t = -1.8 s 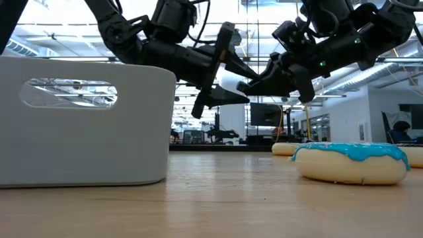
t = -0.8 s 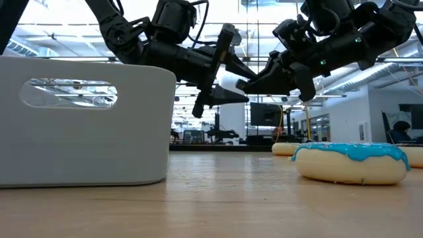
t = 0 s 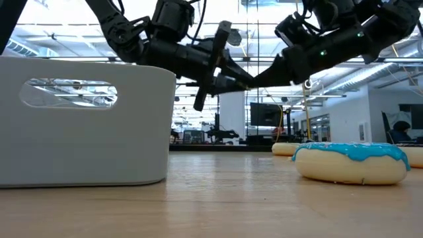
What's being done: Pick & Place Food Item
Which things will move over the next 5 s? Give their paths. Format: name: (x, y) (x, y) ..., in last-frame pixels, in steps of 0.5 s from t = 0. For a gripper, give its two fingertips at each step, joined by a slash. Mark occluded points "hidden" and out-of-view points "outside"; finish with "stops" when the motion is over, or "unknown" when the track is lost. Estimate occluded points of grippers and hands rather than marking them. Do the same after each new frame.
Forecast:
small dark block-shaped item: (248, 85) (229, 56) (180, 75) hidden hidden hidden hidden hidden hidden hidden hidden
robot's left gripper: (251, 85)/(254, 79) (230, 57)/(232, 52) (173, 84)/(176, 81) (151, 105)/(155, 102) (149, 119)/(154, 117) stops
robot's right gripper: (250, 86)/(251, 85) (273, 75)/(273, 76) (279, 75)/(278, 77) (278, 72)/(277, 74) (278, 72)/(277, 74) (278, 72)/(277, 74) (278, 73)/(277, 74) (280, 73)/(278, 75) (326, 117)/(314, 118) (354, 141)/(338, 140) (353, 159)/(336, 156)

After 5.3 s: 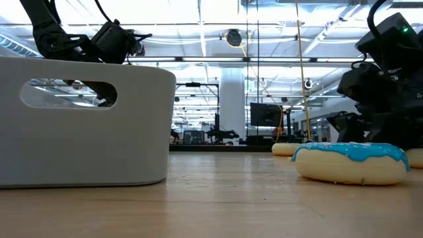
small grey block-shaped item: hidden hidden hidden (291, 110) (277, 93) (265, 78) (264, 77) stops
robot's left gripper: (149, 120)/(156, 117) (149, 120)/(156, 117) (149, 120)/(156, 117) (153, 120)/(160, 116) (179, 106)/(184, 98) (209, 70)/(215, 46) (249, 82)/(260, 57) (263, 88)/(275, 64) (260, 91)/(274, 68) (260, 91)/(273, 69) (264, 85)/(270, 73)
robot's right gripper: (353, 161)/(336, 158) (351, 162)/(339, 160) (329, 146)/(324, 144) (295, 110)/(292, 108) (284, 100)/(282, 98) (271, 83)/(269, 81) (271, 84)/(269, 82) (271, 86)/(269, 83) (269, 80)/(268, 77) stops

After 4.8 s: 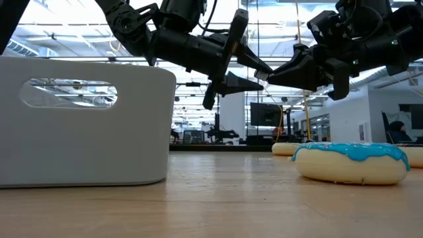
robot's left gripper: (263, 87)/(271, 72) (265, 82)/(270, 72) (266, 80)/(269, 73) (260, 69)/(262, 63) (207, 51)/(209, 45) (164, 91)/(168, 87) (149, 106)/(153, 104) (145, 111)/(149, 109) (151, 117)/(155, 116) (151, 124)/(156, 122) (150, 124)/(157, 122)
robot's right gripper: (270, 80)/(268, 78) (270, 81)/(268, 79) (269, 83)/(268, 81) (272, 79)/(271, 77) (279, 77)/(278, 76) stops

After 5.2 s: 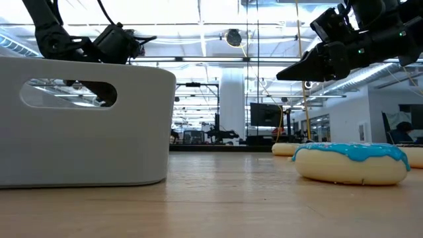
chocolate-frosted donut: (406, 157) (406, 157) (406, 157) (406, 157) (406, 157) (406, 157) (398, 151) (383, 141) (332, 121) (273, 97) (243, 76)
robot's left gripper: (150, 124)/(157, 122) (159, 119)/(166, 115) (168, 110)/(174, 105) (169, 109)/(175, 105) (170, 109)/(176, 105) (170, 109)/(176, 105) (170, 109)/(176, 105) (170, 109)/(176, 105) (173, 110)/(178, 104) (198, 86)/(207, 70) (221, 71)/(234, 52)
robot's right gripper: (278, 76)/(277, 75) (278, 77)/(278, 76) (290, 85)/(285, 85) (288, 86)/(284, 85) (302, 97)/(295, 98) (408, 128)/(388, 130) (422, 150)/(400, 150) (381, 140)/(369, 142) (299, 87)/(295, 87) (260, 79)/(258, 76) (244, 69)/(246, 65)

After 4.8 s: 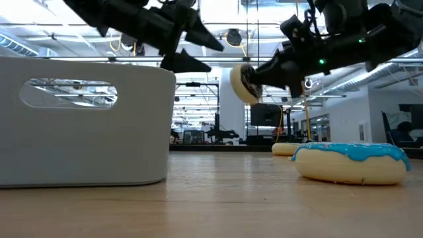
chocolate-frosted donut: (246, 84) (240, 70) (238, 74) (226, 75) (185, 84) hidden hidden hidden hidden hidden hidden
robot's left gripper: (212, 69)/(223, 50) (233, 79)/(247, 62) (233, 79)/(243, 68) (229, 73)/(234, 69) (186, 73)/(188, 71) (138, 103)/(140, 102) (122, 124)/(123, 123) (122, 124)/(124, 123) (138, 127)/(140, 125) (144, 122)/(146, 120) (137, 120)/(139, 118)
robot's right gripper: (249, 80)/(250, 76) (243, 66)/(246, 63) (244, 71)/(246, 68) (248, 78)/(252, 77) (265, 79)/(268, 78) stops

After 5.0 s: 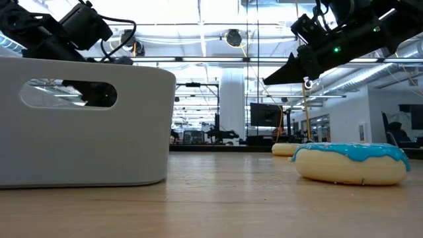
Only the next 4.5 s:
robot's left gripper: (137, 120)/(139, 118) (131, 121)/(133, 120) (126, 125)/(128, 124) (126, 125)/(128, 124) (124, 126)/(132, 121) (124, 124)/(133, 118) (123, 120)/(132, 115) (117, 121)/(127, 117) (117, 120)/(127, 116) (113, 119)/(123, 116)

